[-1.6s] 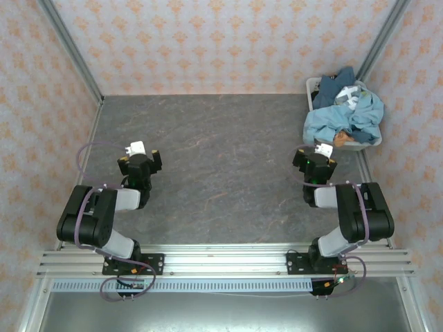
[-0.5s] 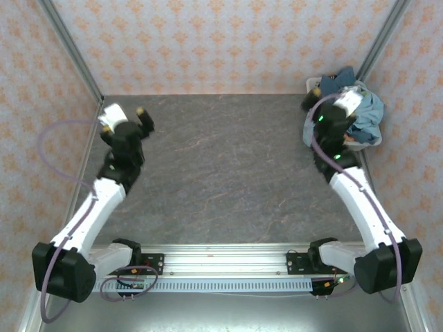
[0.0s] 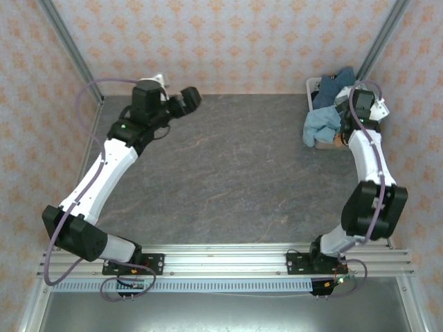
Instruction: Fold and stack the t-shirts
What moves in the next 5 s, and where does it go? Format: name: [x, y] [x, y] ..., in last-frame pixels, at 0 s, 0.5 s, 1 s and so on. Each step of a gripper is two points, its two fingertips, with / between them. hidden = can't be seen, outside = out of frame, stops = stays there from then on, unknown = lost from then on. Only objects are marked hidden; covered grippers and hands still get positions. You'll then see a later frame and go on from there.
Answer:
light blue t-shirt: [345, 115] [345, 115] [340, 112] [318, 100] [283, 112] [239, 141] [204, 163] [204, 163] [204, 163] [210, 161] [239, 148]
robot's left gripper: [173, 103]/[195, 93] [201, 114]/[222, 108] [199, 118]/[219, 112] [195, 122]/[216, 116] [151, 131]/[176, 119] [164, 156]/[185, 146] [186, 181]/[203, 171] [217, 162]/[238, 158] [241, 157]/[264, 162] [267, 145]/[267, 145] [254, 69]/[254, 69]
robot's right gripper: [349, 108]/[362, 131] [344, 109]/[355, 129] [352, 112]/[352, 112] [342, 75]/[343, 76] [231, 109]/[243, 112] [245, 137]/[262, 144] [251, 150]/[265, 156] [256, 148]/[260, 150] [296, 136]/[312, 150] [307, 153]/[319, 165] [308, 155]/[319, 167]

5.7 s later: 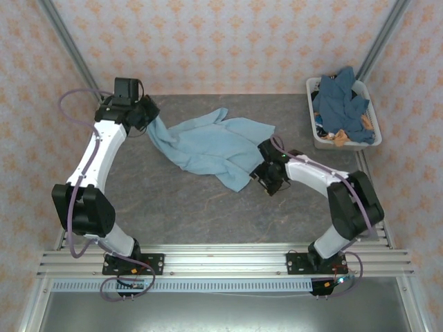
light blue t-shirt: [215, 145] [214, 146] [213, 147] [213, 147] [213, 147] [218, 150] [224, 154] [229, 156] [233, 154] [235, 152] [236, 150]
robot's left gripper: [154, 112]/[154, 111] [147, 136]/[147, 136] [147, 143]/[148, 142] [147, 143]/[148, 143] [149, 142]/[149, 142] [159, 119]/[160, 118] [164, 185]/[173, 175] [163, 164]/[174, 155] [176, 159]/[178, 158] [167, 135]/[175, 131] [169, 182]/[184, 177]
robot's right gripper: [255, 179]/[265, 189] [246, 169]/[252, 179] [247, 167]/[247, 177] [247, 170]/[246, 180] [253, 167]/[253, 167] [290, 107]/[290, 107] [302, 173]/[302, 173] [306, 188]/[306, 188] [318, 189]/[318, 189] [311, 177]/[311, 177] [307, 181]/[307, 181]

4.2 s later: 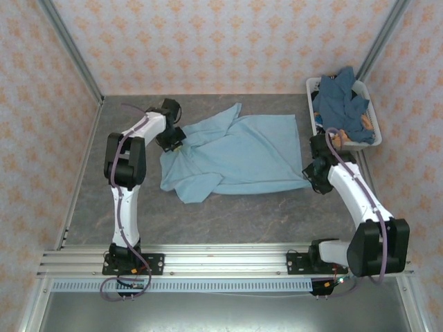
light blue t-shirt: [235, 154] [236, 152] [237, 150] [236, 150] [232, 159] [227, 169] [225, 166] [224, 160] [223, 154] [211, 151] [198, 148]
robot's left gripper: [176, 148]/[176, 148] [162, 147]/[174, 142] [176, 188]/[192, 183] [190, 182]/[190, 182] [157, 172]/[157, 172] [141, 196]/[141, 196] [141, 196]/[141, 196] [142, 196]/[142, 196] [140, 163]/[140, 163] [98, 125]/[98, 125] [97, 62]/[97, 62]
robot's right gripper: [317, 183]/[317, 183] [308, 177]/[308, 177] [306, 182]/[306, 182] [306, 184]/[306, 184] [311, 182]/[311, 182] [306, 207]/[314, 218] [283, 218]/[290, 231] [278, 225]/[284, 235] [283, 148]/[283, 148] [312, 106]/[312, 106] [278, 72]/[278, 72]

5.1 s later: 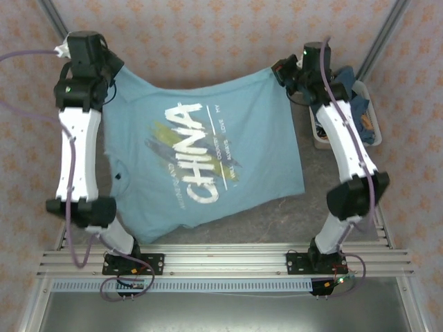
light blue t-shirt: [196, 147] [200, 148] [205, 149] [209, 151] [210, 154] [211, 158] [211, 160] [211, 160] [212, 159] stops
robot's left gripper: [104, 60]/[104, 60] [78, 17]/[78, 17] [147, 174]/[147, 174] [166, 201]/[166, 201] [150, 219]/[150, 219] [147, 226]/[147, 226] [146, 226]/[146, 226] [146, 226]/[146, 226] [138, 219]/[138, 219] [142, 216]/[142, 216] [149, 178]/[149, 178]
robot's right gripper: [274, 67]/[274, 67] [310, 11]/[310, 11] [286, 140]/[286, 140] [292, 183]/[292, 183] [299, 193]/[299, 193] [300, 201]/[306, 209] [295, 209]/[301, 216] [296, 206]/[298, 208] [301, 204]/[301, 204] [298, 215]/[298, 215] [298, 187]/[298, 187]

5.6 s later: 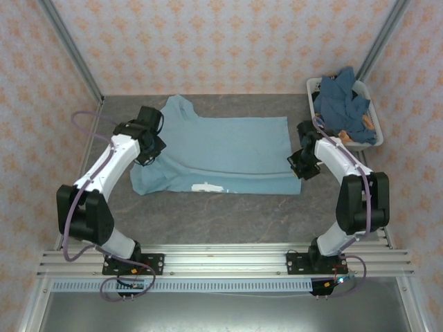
robot's left gripper: [151, 154]/[151, 154] [153, 141]/[153, 141] [153, 139]/[153, 139] [132, 143]/[144, 136] [127, 181]/[134, 172] [129, 185]/[130, 184] [121, 193]/[121, 193] [114, 194]/[122, 185] [161, 186]/[168, 176] [170, 182]/[173, 178] [177, 162]/[177, 162]
robot's right gripper: [297, 175]/[297, 175] [294, 166]/[294, 166] [292, 162]/[292, 162] [290, 155]/[297, 162] [287, 175]/[294, 181] [288, 180]/[294, 184] [294, 185]/[300, 188] [288, 177]/[299, 184] [257, 159]/[268, 168] [250, 157]/[260, 167] [250, 157]/[260, 167]

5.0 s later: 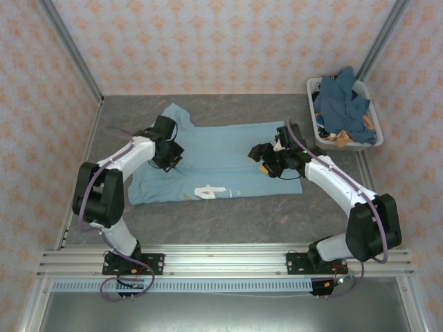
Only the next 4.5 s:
robot's left gripper: [178, 162]/[178, 162] [191, 153]/[191, 153] [188, 153]/[198, 153] [159, 153]/[171, 140] [169, 155]/[177, 143] [169, 141]/[176, 133] [145, 171]/[152, 165] [125, 211]/[131, 201] [134, 203]/[135, 201] [127, 203]/[127, 202]
robot's right gripper: [250, 157]/[260, 167] [251, 159]/[260, 168] [252, 163]/[262, 173] [245, 162]/[256, 172] [238, 160]/[248, 170] [238, 160]/[248, 170] [260, 167]/[266, 172] [275, 186]/[280, 188] [280, 189]/[284, 190] [284, 191]/[286, 192]

